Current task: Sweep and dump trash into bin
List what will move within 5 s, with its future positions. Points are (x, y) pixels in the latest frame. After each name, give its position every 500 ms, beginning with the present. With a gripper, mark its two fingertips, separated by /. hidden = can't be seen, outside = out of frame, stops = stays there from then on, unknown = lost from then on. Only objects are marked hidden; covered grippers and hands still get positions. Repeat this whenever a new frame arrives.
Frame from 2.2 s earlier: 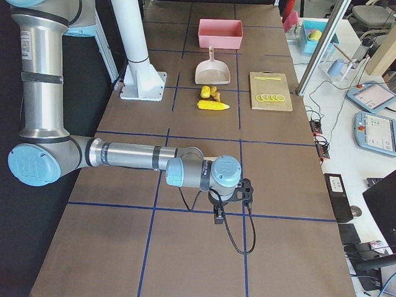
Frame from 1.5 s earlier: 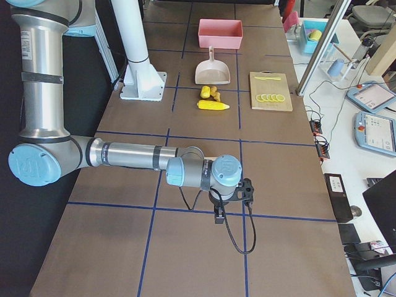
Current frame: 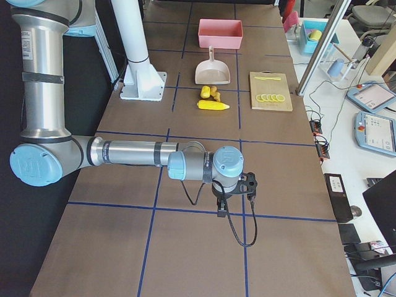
beige hand brush with dark bristles: hidden hidden (192, 161) (192, 161) (192, 161) (192, 161) (192, 161) (192, 161) (193, 160) (194, 158) (198, 149)
robot's left gripper: outside outside (233, 1)/(227, 5) (231, 7)/(224, 10) (230, 8)/(223, 11) (231, 8)/(223, 11) (231, 8)/(223, 11) (231, 8)/(223, 11) (231, 8)/(223, 11) (230, 9)/(222, 12) (229, 18)/(219, 20)
robot's right gripper: (221, 189)/(220, 212) (226, 180)/(227, 202) (223, 169)/(224, 190) (209, 145)/(208, 163) (196, 147)/(194, 164) (190, 151)/(188, 167) (186, 152)/(183, 167) (183, 155)/(181, 169) (182, 161)/(181, 166) (182, 157)/(182, 162) (185, 150)/(184, 154)

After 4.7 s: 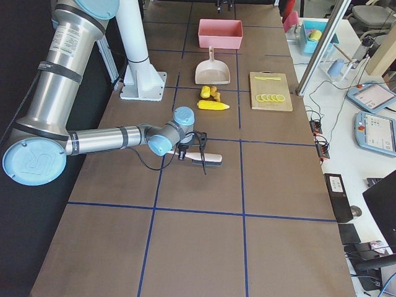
beige hand brush with dark bristles: (195, 157) (200, 143) (203, 134) (205, 128) (205, 126) (205, 125) (205, 124) (204, 122) (203, 121) (202, 117) (200, 112)
robot's left gripper: (229, 13)/(221, 15) (228, 24)/(216, 25) (221, 39)/(209, 39) (219, 51)/(207, 52) (217, 56)/(205, 56) (215, 60)/(203, 59) (212, 61)/(205, 61) (213, 60)/(209, 60) (215, 56)/(211, 57) (214, 55)/(210, 55) (212, 59)/(208, 59)
robot's right gripper: (183, 155)/(183, 159) (188, 143)/(187, 147) (194, 131)/(193, 135) (194, 126)/(193, 130) (195, 124)/(194, 128) (194, 123)/(194, 127) (194, 122)/(194, 126) (194, 121)/(193, 125) (193, 120)/(192, 123) (191, 116)/(190, 120) (188, 111)/(188, 114)

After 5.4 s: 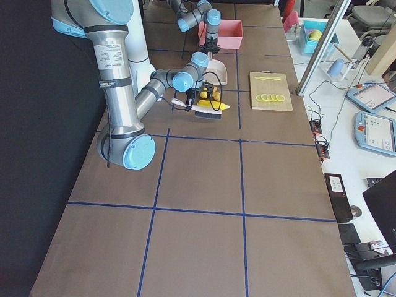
beige hand brush with dark bristles: (198, 109) (198, 107) (197, 104) (197, 100) (198, 94) (198, 89) (199, 86) (200, 83) (201, 82) (205, 82) (210, 83)
beige dustpan: (210, 71) (210, 71) (210, 72) (209, 72) (209, 72) (208, 73) (208, 73) (207, 73) (207, 74) (209, 70) (215, 61)
yellow toy corn cob: (213, 105) (213, 102) (213, 100) (213, 95) (213, 89) (213, 84) (212, 80) (211, 76) (210, 74) (213, 70) (218, 62)
yellow toy potato: (205, 92) (205, 92) (205, 91) (205, 88) (204, 81) (204, 76) (204, 73) (204, 70) (204, 69) (204, 69) hidden
tan toy ginger root: (215, 94) (215, 93) (214, 91) (215, 88) (215, 82) (216, 77) (216, 74) (216, 70) (216, 69) (218, 65) (224, 57)
robot's right gripper: (187, 108)/(187, 111) (186, 109)/(186, 112) (186, 107)/(186, 110) (187, 101)/(187, 103) (187, 93)/(188, 96) (189, 84)/(189, 87) (189, 80)/(189, 83) (190, 81)/(190, 84) (192, 82)/(192, 85) (197, 83)/(197, 86) (203, 84)/(203, 87)

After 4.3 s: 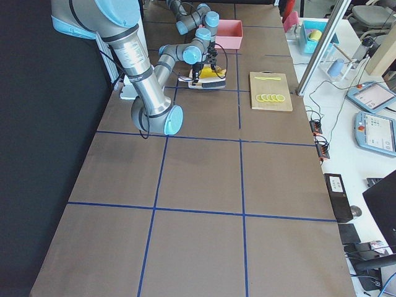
beige hand brush with dark bristles: (202, 82) (208, 83) (214, 84) (218, 84) (222, 85) (225, 86) (225, 99) (225, 112) (225, 123) (225, 125) (224, 127)
beige dustpan: (207, 74) (212, 65) (218, 56) (223, 42) (230, 23) (236, 4) (234, 3) (233, 2) (231, 1) (230, 1) (228, 2)
yellow toy corn cob: (210, 74) (216, 66) (221, 58) (226, 44) (231, 25) (236, 6) (234, 4) (232, 2) (230, 1) (230, 1) hidden
yellow toy potato: (204, 69) hidden hidden hidden hidden (226, 2) hidden hidden hidden hidden hidden
tan toy ginger root: (216, 69) (221, 61) (227, 53) (231, 39) (235, 20) (238, 1) hidden hidden hidden hidden hidden
robot's left gripper: (208, 65)/(204, 65) (212, 61)/(207, 61) (216, 51)/(212, 50) (219, 33)/(214, 33) (224, 15)/(220, 15) (224, 5)/(220, 5) outside/(217, 0) outside outside outside outside
robot's right gripper: (194, 83)/(194, 86) (201, 83)/(201, 86) (205, 85)/(205, 88) (208, 86)/(208, 89) (211, 87)/(211, 90) (213, 87)/(213, 90) (213, 102)/(214, 105) (212, 121)/(213, 125) (212, 125)/(213, 129) (211, 128)/(212, 132) (210, 130)/(210, 134)

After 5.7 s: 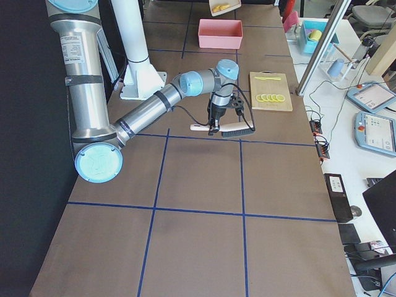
beige hand brush with dark bristles: (223, 129) (222, 130) (221, 132) (220, 135) (217, 140) (214, 145) (209, 156) (208, 162) (206, 165) (204, 166) (201, 166)
beige dustpan: (225, 3) (226, 3) (228, 4) (230, 4) (233, 5) (236, 6) (236, 13) (231, 24) (228, 31) (227, 34) (226, 37)
robot's left gripper: outside outside outside outside outside outside (231, 1)/(227, 2) (226, 16)/(222, 16) (224, 22)/(220, 22) (222, 25)/(218, 25) (221, 27)/(217, 27)
robot's right gripper: (210, 131)/(210, 135) (209, 132)/(210, 136) (208, 133)/(209, 137) (208, 135)/(208, 139) (206, 137)/(207, 141) (201, 145)/(202, 149) (197, 155)/(197, 160) (197, 161)/(197, 165) (193, 163)/(193, 168) (189, 165)/(189, 169) (189, 162)/(188, 171)

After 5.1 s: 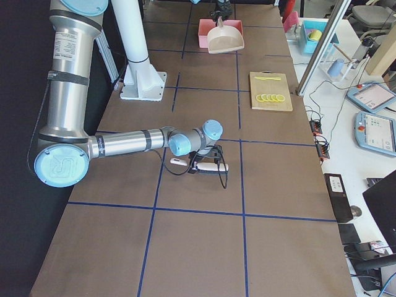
beige dustpan: (225, 38) (221, 47) (217, 56) (215, 64) (214, 69) (213, 71) stops
robot's left gripper: (221, 27)/(217, 28) (222, 38)/(218, 38) (216, 47)/(212, 47) (217, 53)/(213, 53) (216, 59)/(212, 59) (217, 61)/(210, 61) (220, 59)/(208, 59) (221, 55)/(209, 55) (226, 44)/(214, 48) (235, 24)/(228, 30) (239, 7)/(236, 13)
robot's right gripper: (190, 159)/(189, 171) (197, 152)/(195, 168) (207, 150)/(206, 167) (212, 151)/(210, 168) (213, 151)/(211, 168) (213, 151)/(211, 168) (214, 150)/(212, 167) (214, 150)/(212, 167) (216, 149)/(214, 166) (221, 146)/(219, 163) (227, 144)/(226, 161)

